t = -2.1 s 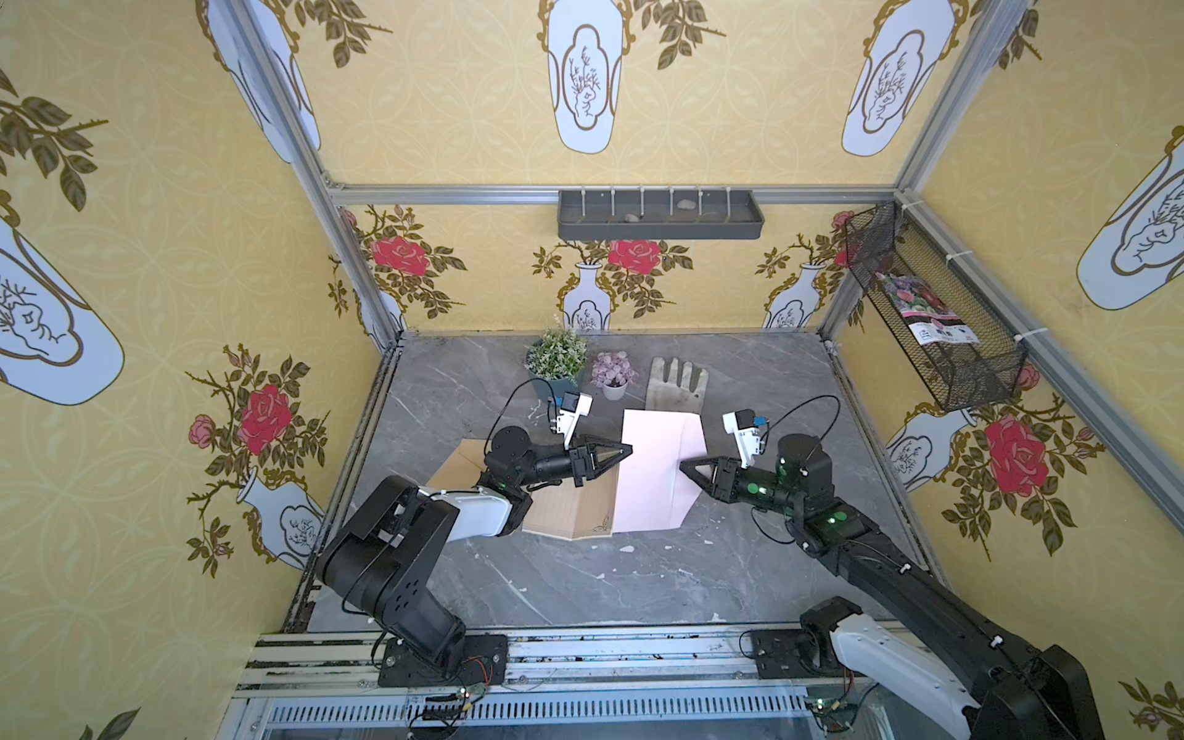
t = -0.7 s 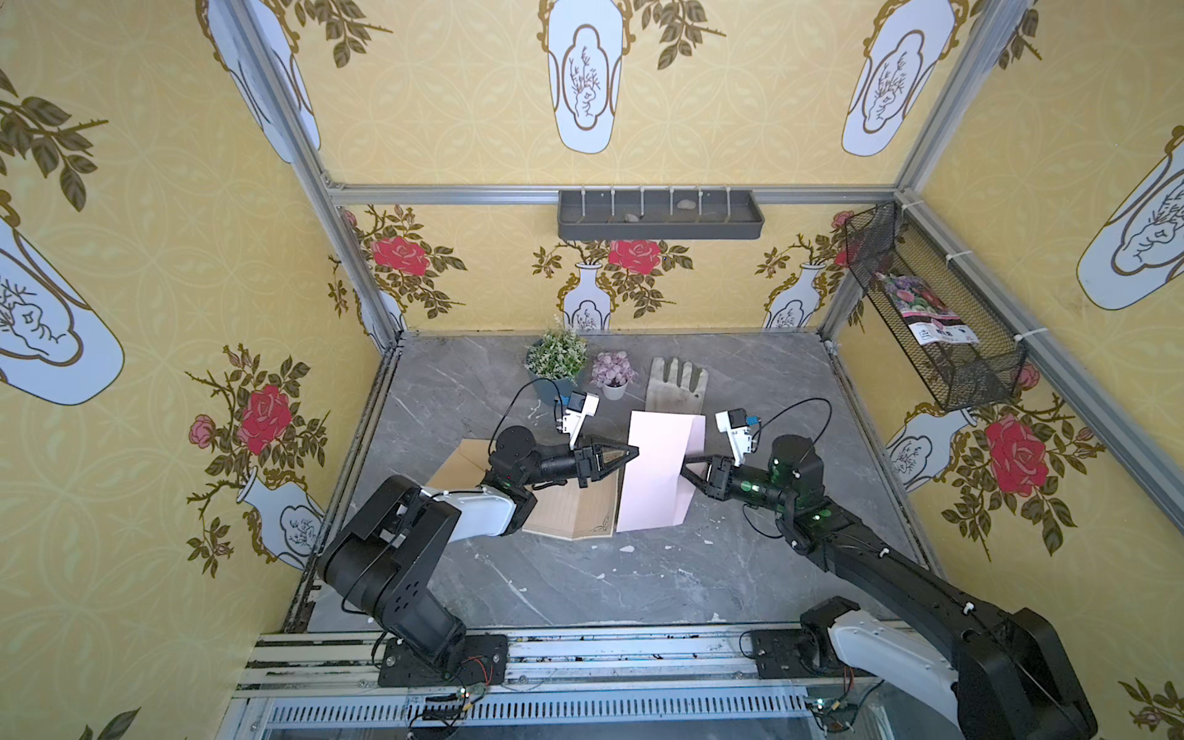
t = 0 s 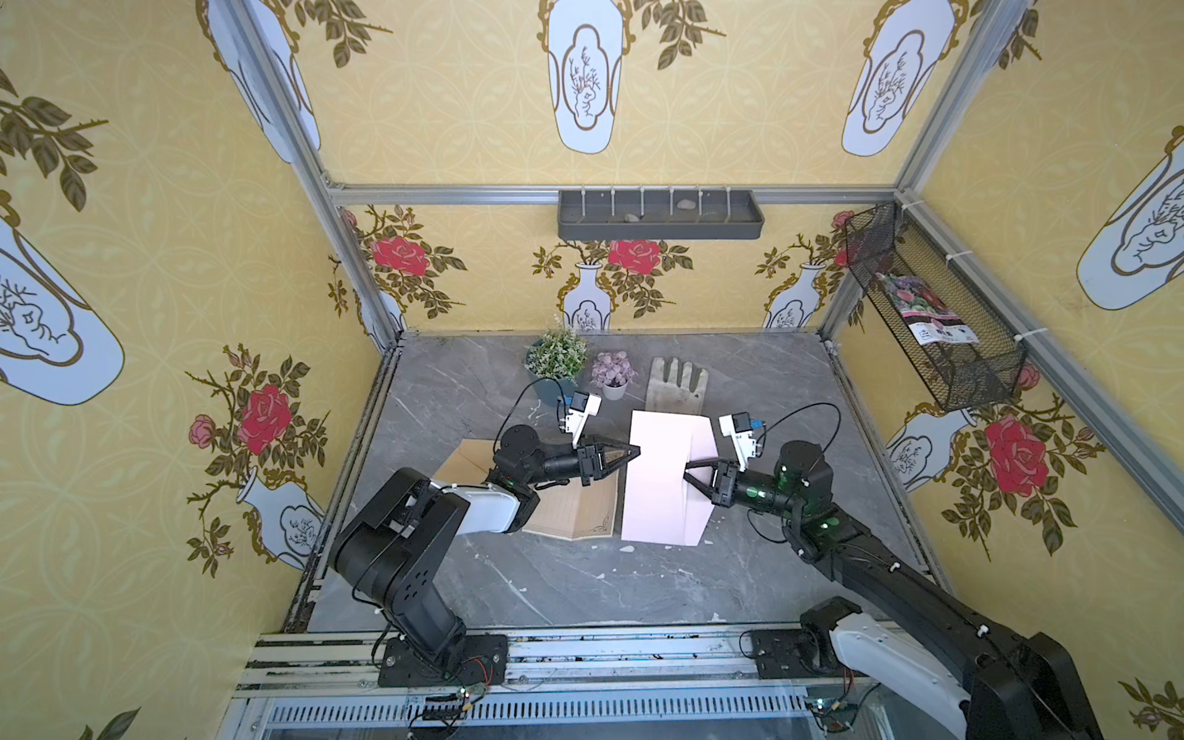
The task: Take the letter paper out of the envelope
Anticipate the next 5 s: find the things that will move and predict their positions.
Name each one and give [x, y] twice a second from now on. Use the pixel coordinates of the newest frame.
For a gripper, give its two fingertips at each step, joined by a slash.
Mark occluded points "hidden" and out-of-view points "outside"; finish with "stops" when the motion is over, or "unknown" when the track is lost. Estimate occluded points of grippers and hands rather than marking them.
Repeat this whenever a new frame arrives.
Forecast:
robot's right gripper: [678, 467]/[678, 467] [705, 466]/[705, 466] [697, 472]/[704, 473] [689, 471]/[694, 473] [683, 468]/[687, 469] [678, 468]/[681, 468] [678, 469]/[678, 469] [682, 468]/[682, 468] [709, 467]/[709, 467] [702, 471]/[708, 473] [698, 465]/[702, 466]

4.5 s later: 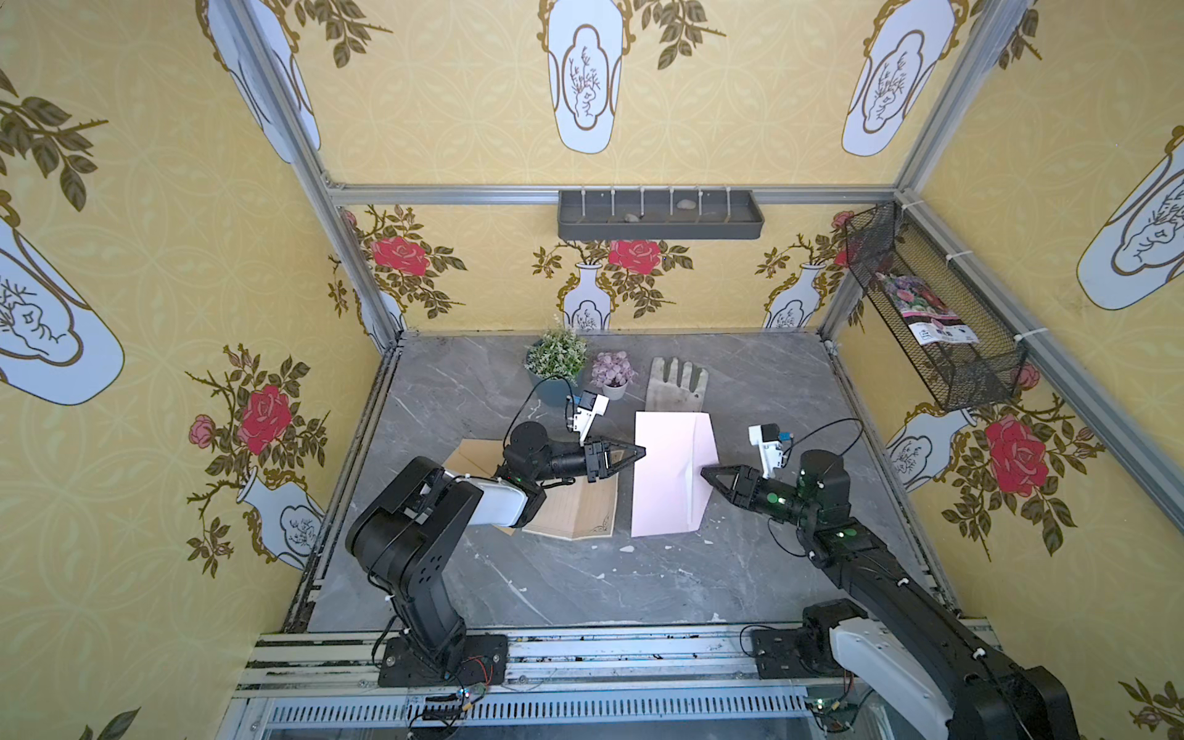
pink envelope: [673, 474] [677, 476] [681, 478] [685, 481] [688, 486] stops
robot's right gripper: [702, 471]/[708, 473] [698, 465]/[702, 466] [692, 461]/[697, 463] [684, 462]/[690, 463] [684, 469]/[692, 470] [687, 481]/[694, 481] [687, 486]/[695, 486] [689, 489]/[696, 489] [681, 478]/[685, 478] stops

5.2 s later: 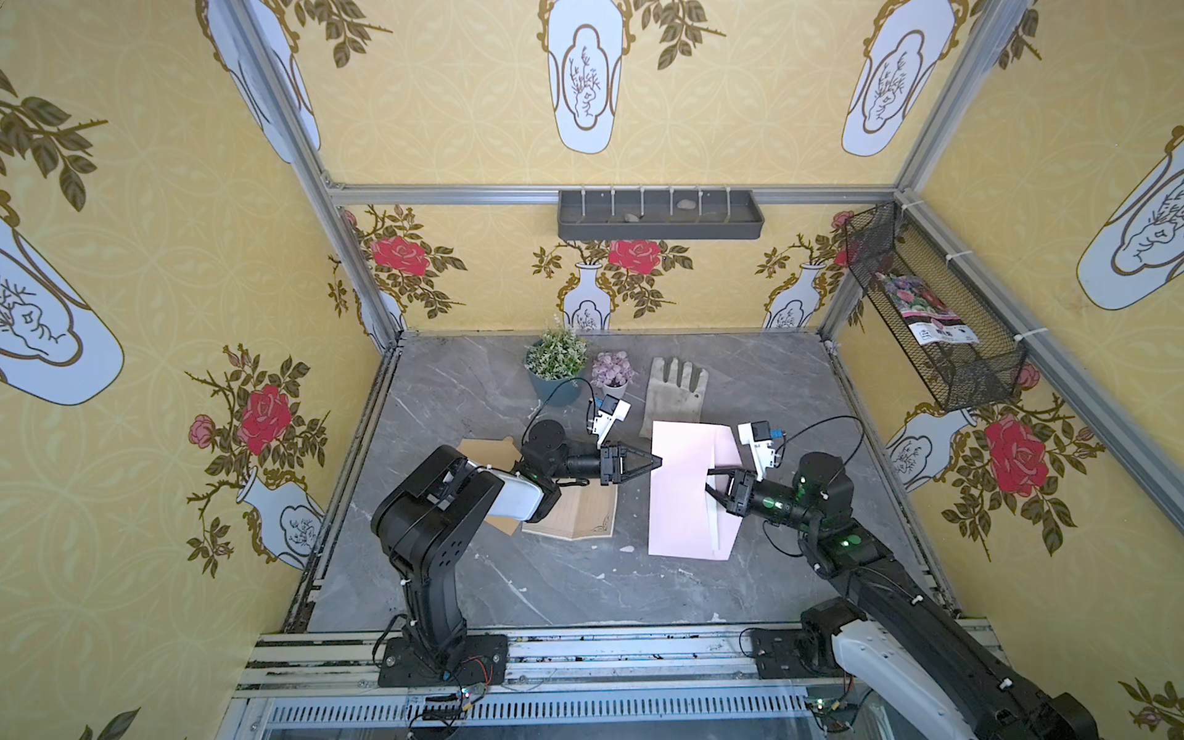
robot's right gripper: [693, 474]/[693, 474] [697, 478]/[698, 478] [700, 478]/[700, 478] [705, 485]/[706, 485] [709, 489]/[709, 489] [704, 496]/[704, 496] [700, 497]/[705, 498] [694, 494]/[694, 494] [706, 484]/[706, 484] [711, 490]/[712, 490] [713, 503]/[714, 503]

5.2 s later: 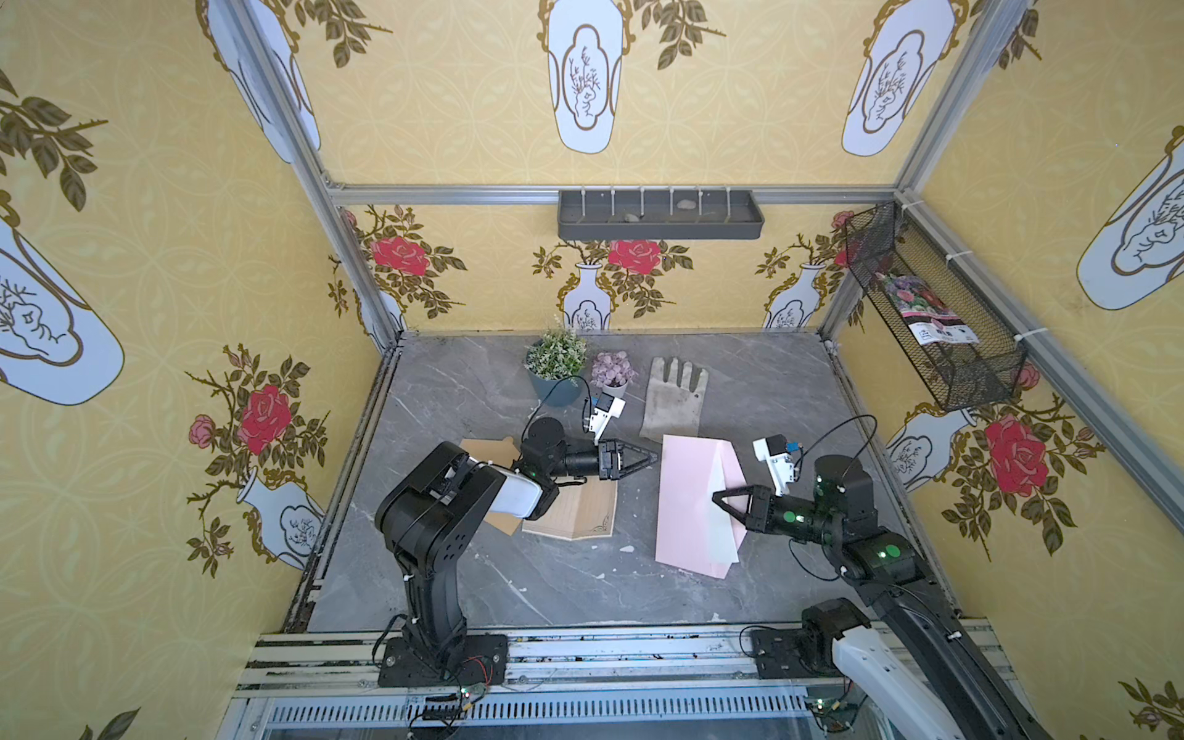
pink envelope: [701, 507] [699, 494] [699, 488] [705, 487] [704, 488] [703, 489] [703, 490] [702, 490] [705, 489] [714, 486] [717, 482]
robot's right gripper: [713, 497]/[713, 497] [712, 486]/[712, 486] [709, 480]/[710, 480] [709, 479]/[710, 479] [716, 490]/[717, 490] [714, 485]/[714, 485] [707, 479]/[707, 479] [710, 482]/[710, 482] [720, 486]/[721, 486] [733, 483]/[733, 484] [732, 478]/[732, 478]

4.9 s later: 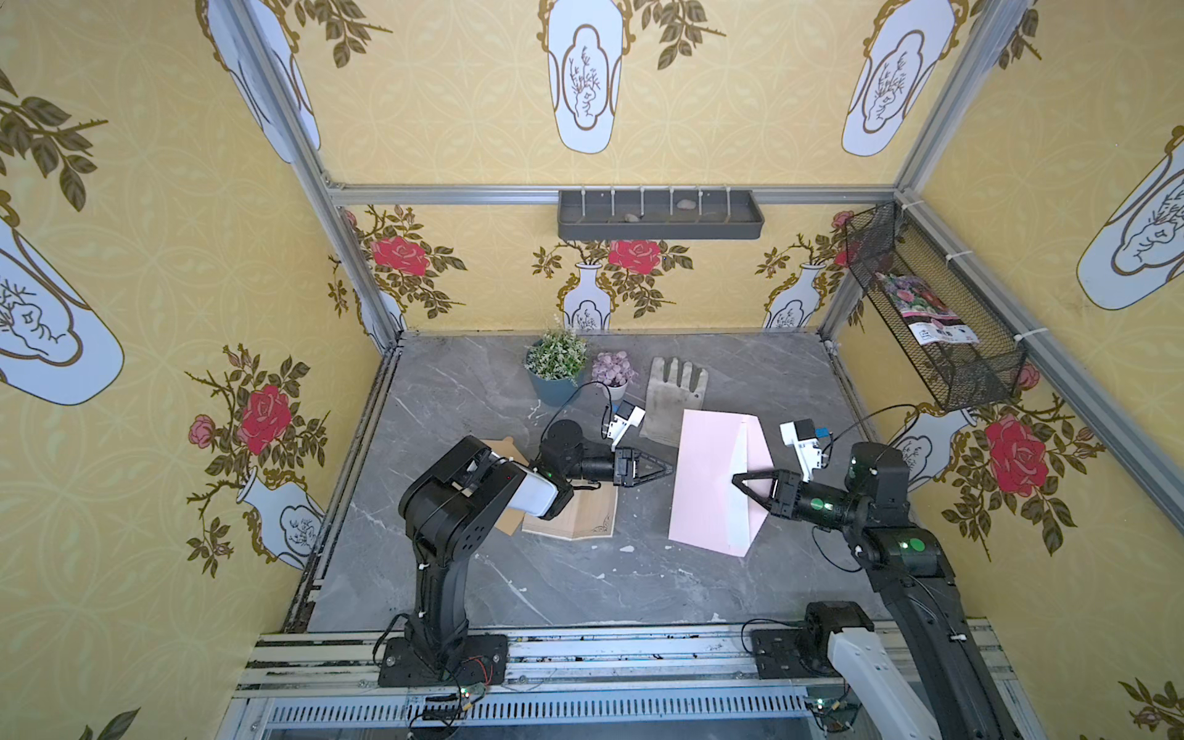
pink envelope: [720, 483] [709, 481] [697, 481] [697, 478] [697, 477] [675, 461] [648, 433] [621, 404] [612, 397] [606, 396] [617, 412]
robot's left gripper: [670, 469]/[673, 470] [672, 468]/[674, 469] [675, 470]/[675, 470] [672, 467]/[673, 467] [671, 466]/[671, 466] [652, 457]/[652, 457] [626, 435]/[626, 435] [605, 409]/[606, 410] [591, 414]/[592, 414] stops
robot's right gripper: [733, 478]/[733, 478] [721, 477]/[721, 477] [707, 474]/[707, 474] [733, 474]/[734, 474] [728, 491]/[736, 494] [731, 496]/[743, 502] [694, 524]/[705, 528] [632, 508]/[635, 508] [620, 492]/[620, 492] stops

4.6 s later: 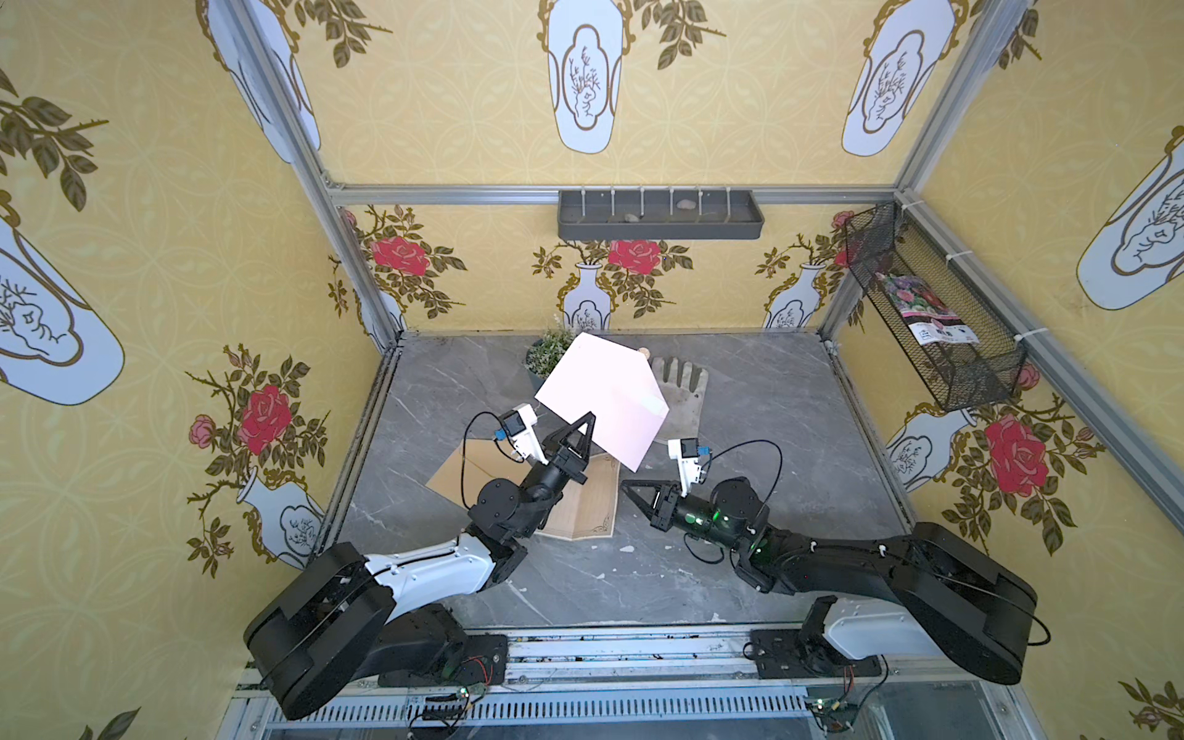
pink envelope: [605, 396] [621, 416] [636, 436] [637, 451] [627, 460] [633, 464] [635, 464] [639, 461] stops
robot's left gripper: [593, 416]/[593, 416] [593, 415]/[594, 415] [612, 428]/[612, 429] [622, 472]/[622, 472] [608, 477]/[608, 478] [619, 480]/[619, 481] [618, 479]/[618, 480] [617, 477]/[617, 477] [627, 475]/[627, 475] stops
robot's right gripper: [622, 484]/[623, 484] [628, 487]/[628, 487] [654, 467]/[667, 461] [680, 464]/[692, 458] [675, 477]/[688, 471] [676, 470]/[688, 465] [682, 473]/[691, 469] [696, 464]/[704, 458] [685, 469]/[694, 464] stops

